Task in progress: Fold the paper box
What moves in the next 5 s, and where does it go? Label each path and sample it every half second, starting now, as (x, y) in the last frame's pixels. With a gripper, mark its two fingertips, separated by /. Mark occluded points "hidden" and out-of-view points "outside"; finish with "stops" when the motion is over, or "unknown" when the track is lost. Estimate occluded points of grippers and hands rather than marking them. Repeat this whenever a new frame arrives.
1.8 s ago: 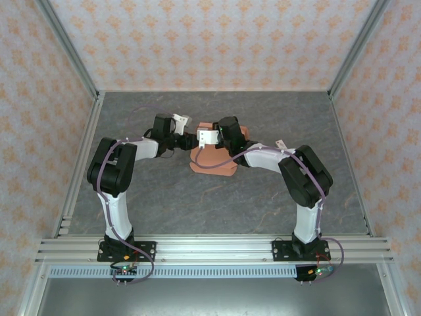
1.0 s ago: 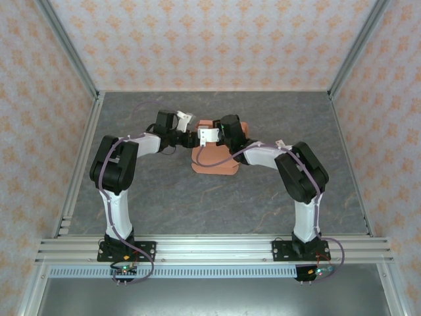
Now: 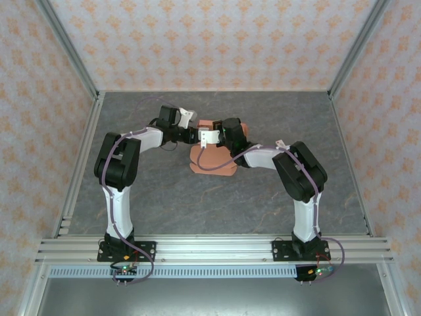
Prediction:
robot's left gripper: (198, 135)/(203, 136) (199, 133)/(203, 134) (198, 132)/(203, 132) (198, 132)/(202, 132) (199, 132)/(203, 131) (197, 131)/(203, 130) (198, 132)/(205, 131) (198, 129)/(202, 129) stops

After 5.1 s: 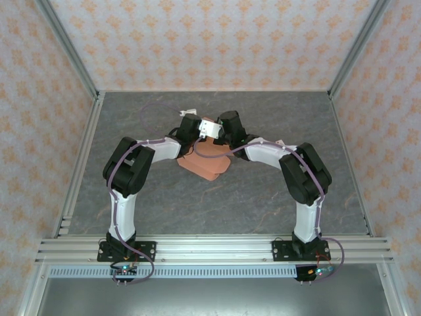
robot's left gripper: (195, 129)/(203, 129) (196, 133)/(206, 132) (196, 131)/(202, 131) (199, 131)/(202, 132) (197, 130)/(198, 130) (188, 133)/(189, 133) stops
robot's right gripper: (214, 125)/(214, 125) (213, 126)/(213, 126) (212, 126)/(212, 126) (212, 126)/(212, 126) (210, 126)/(211, 121) (212, 121)/(219, 109) (214, 113)/(230, 111) (218, 124)/(233, 126) (215, 129)/(225, 131) (218, 125)/(222, 127) (220, 122)/(226, 125)

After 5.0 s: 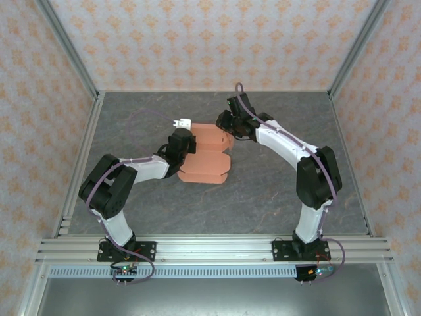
robot's right gripper: (220, 122)/(225, 125) (221, 116)/(234, 119) (214, 125)/(228, 126) (215, 128)/(228, 131) (216, 128)/(224, 131) (220, 126)/(233, 129) (217, 150)/(231, 152) (218, 151)/(231, 153) (219, 145)/(232, 148) (215, 141)/(224, 142) (214, 143)/(222, 145)

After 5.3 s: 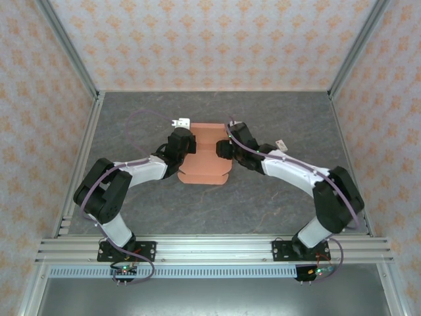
salmon paper box: (206, 153) (207, 152) (204, 149) (203, 150) (203, 150) (203, 149) (203, 149) (202, 149) (203, 147) stops
robot's right gripper: (220, 147)/(230, 146) (246, 135)/(257, 133) (232, 143)/(242, 138) (226, 137)/(233, 131) (227, 143)/(233, 137) (230, 138)/(235, 134) (235, 134)/(241, 131) (225, 136)/(228, 133) (221, 134)/(224, 132) (221, 128)/(224, 127) (220, 124)/(222, 123)

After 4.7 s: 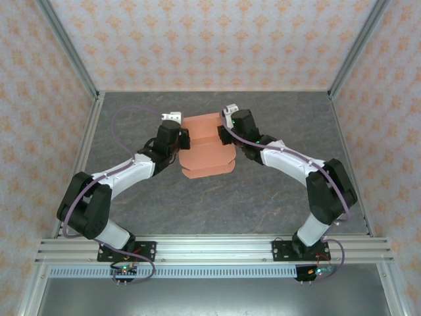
salmon paper box: (205, 145) (204, 145) (202, 144) (201, 144) (195, 156) (200, 170) (205, 169) (206, 169) (205, 167) stops
robot's left gripper: (183, 131)/(185, 131) (181, 128)/(182, 128) (180, 129)/(181, 129) (178, 128)/(179, 128) (177, 143)/(178, 143) (197, 151)/(198, 152) (207, 153)/(207, 154) (206, 155)/(206, 156) (205, 151)/(206, 157) (205, 149)/(207, 159) (209, 132)/(214, 144)
robot's right gripper: (221, 127)/(224, 126) (219, 123)/(221, 123) (216, 127)/(221, 126) (210, 130)/(223, 127) (233, 134)/(248, 132) (249, 152)/(263, 153) (256, 160)/(270, 162) (257, 160)/(272, 162) (257, 161)/(272, 163) (257, 161)/(272, 163) (239, 167)/(253, 167)

